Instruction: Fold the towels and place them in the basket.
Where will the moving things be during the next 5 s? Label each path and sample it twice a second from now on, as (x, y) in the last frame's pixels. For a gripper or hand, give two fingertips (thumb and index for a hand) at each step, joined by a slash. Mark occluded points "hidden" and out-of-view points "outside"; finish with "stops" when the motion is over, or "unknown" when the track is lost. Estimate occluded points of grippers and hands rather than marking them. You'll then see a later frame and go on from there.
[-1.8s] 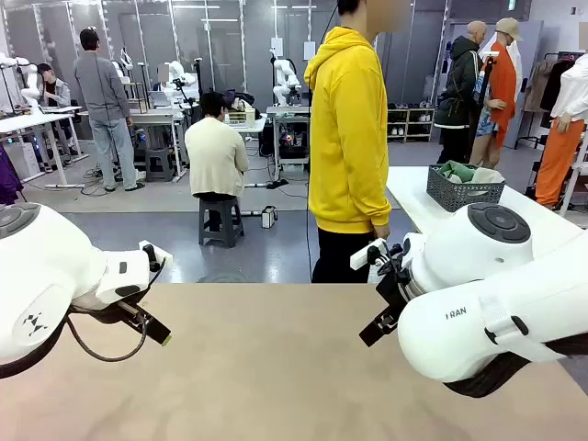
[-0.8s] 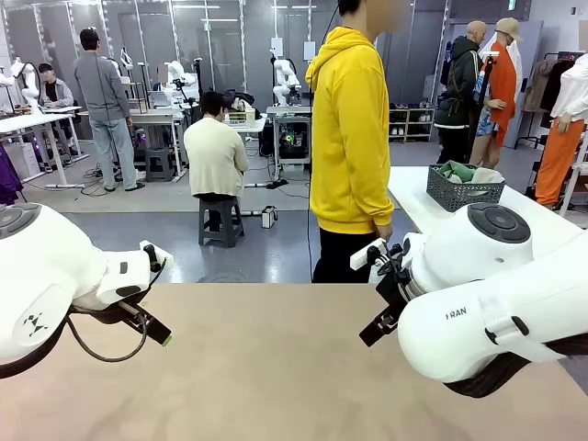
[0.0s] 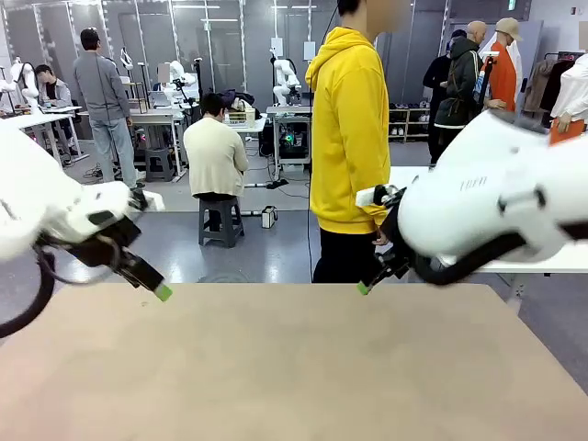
dark gray perforated basket: hidden (465, 188) (465, 188) (465, 188) (465, 188) (465, 188) (464, 188) (458, 187) (436, 181) (455, 147) (461, 133)
green towel: hidden (458, 174) (458, 174) (458, 174) (458, 174) (458, 174) (456, 174) (451, 173) hidden (441, 127) (435, 153)
beige towel: hidden (483, 178) (483, 178) (483, 178) (483, 178) (483, 178) (483, 178) (480, 176) (455, 169) (454, 130) (453, 151)
hand on the left: (379, 241)/(377, 244) (379, 240)/(375, 244) (379, 239)/(375, 244) (379, 238)/(375, 242) (374, 235)/(369, 239) (366, 232)/(361, 236) (370, 231)/(365, 235) (402, 214)/(394, 220) (440, 179)/(438, 188) (464, 141)/(463, 150) (469, 131)/(472, 141)
hand on the right: outside outside outside outside outside (425, 146)/(429, 154) (430, 154)/(430, 162) (431, 164)/(427, 171) outside outside outside
robot's left gripper: (165, 293)/(141, 281) (64, 250)/(59, 262) outside outside stops
robot's right gripper: (396, 275)/(363, 287) (465, 263)/(444, 248) (554, 262)/(547, 228) outside stops

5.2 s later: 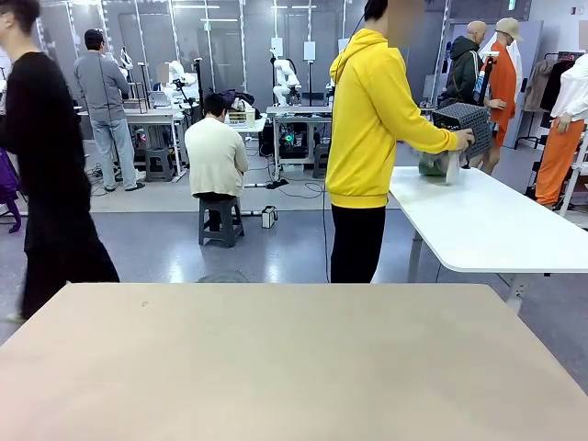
dark gray perforated basket: (460, 130) (467, 122) (470, 152) (477, 188) (492, 219) (536, 227) (548, 227) stops
light blue towel: hidden (438, 166) (436, 168) (436, 168) (436, 168) (436, 168) (436, 168) (436, 168) (436, 168) (430, 172) (414, 183)
beige towel: (452, 165) (453, 182) (453, 182) (453, 182) (453, 182) hidden hidden hidden hidden (453, 182) (453, 182)
hand on the left: (470, 130)/(474, 140) (474, 121)/(480, 130) (478, 142)/(481, 151) (459, 173)/(460, 184) (455, 198)/(454, 211) (499, 203)/(497, 214) (506, 204)/(502, 216) (456, 225)/(451, 234) (407, 245)/(401, 251) (381, 245)/(375, 250) (388, 214)/(384, 221)
hand on the right: outside (446, 117)/(449, 120) (453, 131)/(458, 135) (458, 163)/(466, 167) (456, 189)/(465, 193) (432, 194)/(435, 197) outside outside outside outside outside

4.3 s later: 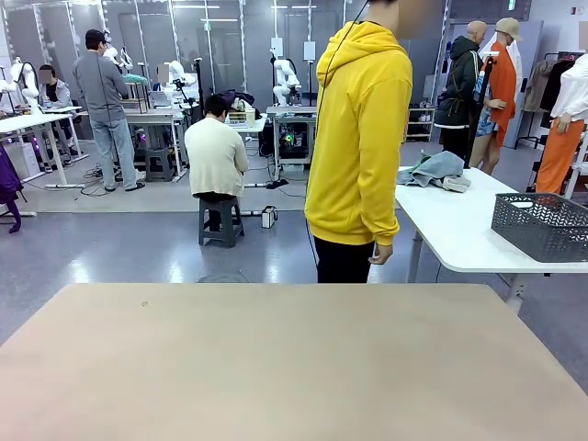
light blue towel: (436, 168) (421, 179) (405, 190) (383, 199) (339, 205) (294, 210) (266, 263) (261, 363) (259, 365) stops
hand on the left: (378, 257)/(371, 262) (385, 226)/(380, 233) (393, 196)/(389, 204) (384, 170)/(382, 180) (313, 167)/(313, 176) (241, 163)/(244, 172) (199, 202)/(202, 210) (203, 282)/(205, 291) (218, 272)/(218, 279) (235, 265)/(233, 271) (255, 271)/(252, 278)
hand on the right: outside outside outside (390, 147)/(394, 154) (372, 153)/(372, 160) (354, 158)/(350, 165) (344, 200)/(337, 209) (346, 275)/(340, 286) (348, 263)/(347, 271) (349, 250)/(353, 257) (351, 237)/(352, 244)

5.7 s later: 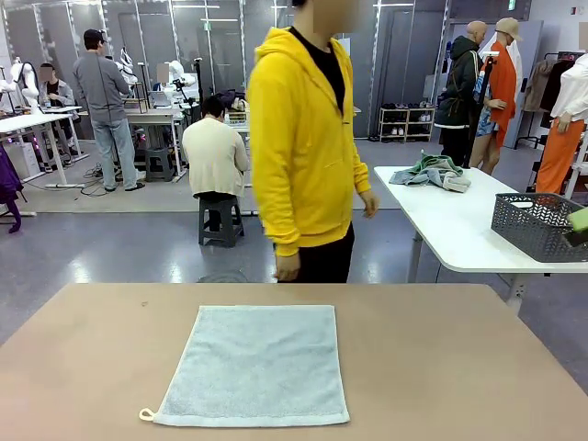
green towel: (430, 165) (430, 165) (430, 165) (441, 131) (435, 134) (421, 156) (441, 159) (491, 151) (464, 174) (438, 197) (433, 201)
hand on the left: (296, 275)/(290, 281) (379, 232)/(371, 237) (370, 246)/(363, 252) (415, 213)/(408, 218) (453, 146)/(452, 154) (455, 112)/(456, 122) (478, 118)/(482, 128) (499, 112)/(502, 122) (482, 152)/(482, 161) (465, 191)/(462, 201) (468, 202)/(462, 212)
hand on the right: (367, 211)/(367, 218) (416, 162)/(422, 163) (424, 157)/(429, 159) (436, 105)/(441, 103) (443, 94)/(449, 91) outside outside (458, 111)/(466, 112) outside outside outside
robot's left gripper: outside outside/(5, 289) outside/(23, 306) outside/(25, 306) (58, 385)/(100, 333) (106, 405)/(138, 355) (130, 413)/(156, 366) (142, 433)/(163, 388) outside/(161, 408) outside/(162, 412) outside/(163, 413)
robot's right gripper: (555, 244)/(560, 230) (496, 296)/(525, 322) (479, 328)/(507, 372) (477, 329)/(508, 374) (411, 360)/(437, 412) (373, 377)/(387, 429) (346, 382)/(355, 434) (340, 396)/outside (334, 394)/outside (339, 397)/outside (337, 402)/outside

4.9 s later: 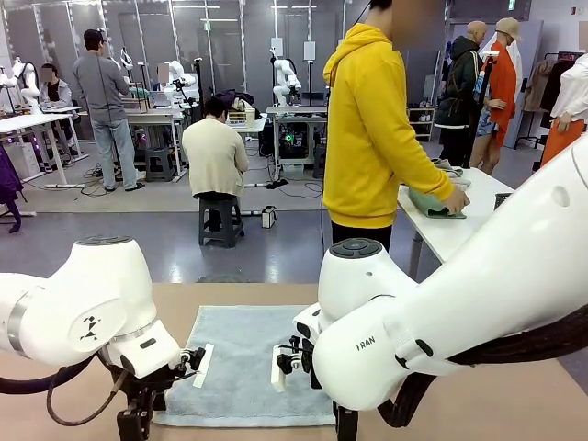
light blue towel: (257, 367) (255, 370) (253, 374) (252, 375) (251, 372) (250, 369) (249, 367) (251, 360) (250, 354) (252, 353) (254, 348)
green towel: (433, 201) (433, 202) (430, 202) (432, 194) (430, 191) (428, 191) (426, 188) (434, 182) hidden (476, 241) (476, 241)
hand on the left: (467, 200)/(461, 211) (471, 208)/(463, 217) (458, 210)/(452, 220) (454, 186)/(449, 195) (449, 178)/(445, 188) (444, 175)/(440, 184) (441, 170)/(436, 179) (447, 173)/(444, 184) outside outside outside
robot's left gripper: outside/(163, 412) outside/(161, 432) outside/(163, 428) (161, 435)/(162, 431) (167, 401)/(168, 398) (166, 383)/(167, 380) (166, 385)/(167, 382) (173, 356)/(174, 352) (180, 341)/(181, 339) (187, 327)/(187, 324) (181, 321)/(181, 319)
robot's right gripper: (337, 400)/outside (338, 426)/(338, 430) (337, 417)/(337, 423) (337, 419)/(337, 421) (326, 395)/(326, 398) (318, 377)/(318, 379) (319, 379)/(318, 381) (300, 357)/(300, 359) (296, 331)/(296, 332) (312, 324)/(311, 325) (323, 322)/(322, 323)

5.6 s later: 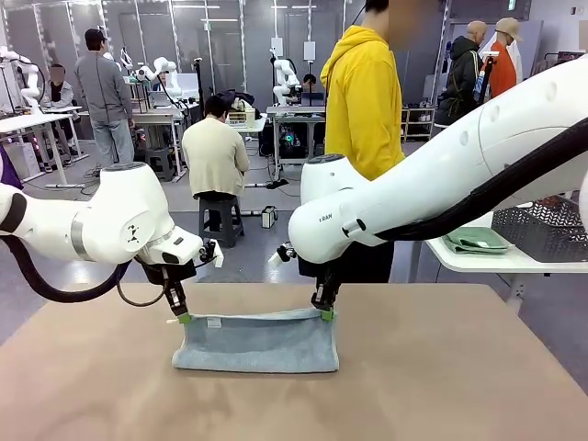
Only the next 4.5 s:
beige towel: hidden hidden hidden hidden (415, 169) (415, 171) hidden (439, 170) stops
hand on the left: outside outside outside outside (437, 140)/(435, 150) (443, 143)/(441, 152) outside (466, 138)/(469, 146) outside outside
hand on the right: outside outside outside (415, 147)/(422, 148) outside outside (431, 124)/(440, 124) (432, 130)/(440, 130) outside outside
robot's left gripper: (186, 319)/(186, 317) (184, 315)/(184, 313) (190, 318)/(183, 299) (193, 304)/(182, 282) (193, 306)/(180, 282) (194, 305)/(180, 281) (170, 306)/(152, 286) (132, 323)/(113, 301) (128, 328)/(109, 305) (129, 327)/(110, 305)
robot's right gripper: (328, 315)/(328, 316) (324, 313)/(323, 315) (331, 300)/(322, 316) (334, 285)/(321, 307) (337, 283)/(321, 309) (337, 283)/(321, 309) (357, 279)/(332, 302) (377, 310)/(339, 322) (375, 316)/(336, 325) (372, 324)/(332, 332)

